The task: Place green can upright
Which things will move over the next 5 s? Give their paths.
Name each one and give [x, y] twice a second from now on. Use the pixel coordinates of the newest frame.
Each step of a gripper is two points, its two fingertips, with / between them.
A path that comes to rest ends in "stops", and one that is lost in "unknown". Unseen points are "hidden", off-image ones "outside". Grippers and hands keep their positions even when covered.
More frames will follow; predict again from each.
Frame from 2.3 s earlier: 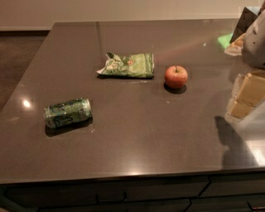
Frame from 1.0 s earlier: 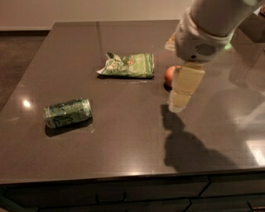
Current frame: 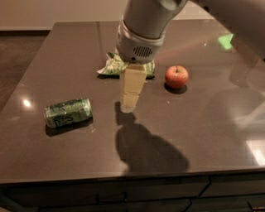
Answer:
green soda can: [68, 113] [68, 113] [68, 113] [68, 113] [68, 113] [68, 113] [68, 113] [68, 112] [70, 106] [78, 86] [87, 69]
robot gripper: [127, 110]/[118, 50] [109, 116]/[100, 57] [98, 123]/[89, 64] [93, 128]/[83, 70] [90, 130]/[80, 73] [87, 131]/[78, 75] [84, 128]/[77, 88] [81, 122]/[77, 99] [83, 115]/[79, 93] [93, 96]/[85, 73] [104, 78]/[93, 55]

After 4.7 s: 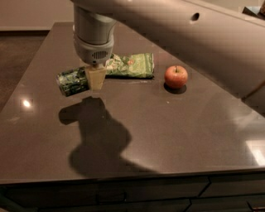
green soda can: [80, 80] [89, 67] [93, 59] [94, 58] [94, 56] [95, 55] [98, 55] [100, 59] [100, 64] [101, 69] [103, 72]
robot gripper: [96, 89]/[88, 66] [105, 75]/[93, 51] [111, 66]/[92, 40] [111, 63]/[89, 39] [111, 61]/[88, 37] [111, 58]/[87, 37] [112, 53]/[86, 39] [115, 48]/[86, 45] [115, 49]/[84, 52] [115, 53]/[85, 59] [117, 58]/[87, 65]

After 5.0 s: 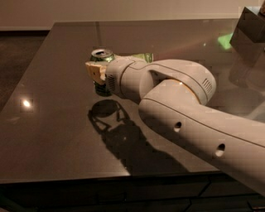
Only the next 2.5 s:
green soda can: [103, 72] [107, 78] [108, 82] [108, 85] [107, 88] [107, 88]
robot gripper: [117, 58]/[87, 65] [121, 64]/[92, 72] [122, 68]/[94, 77] [121, 72]/[94, 80] [121, 75]/[94, 83] [132, 75]/[83, 93]

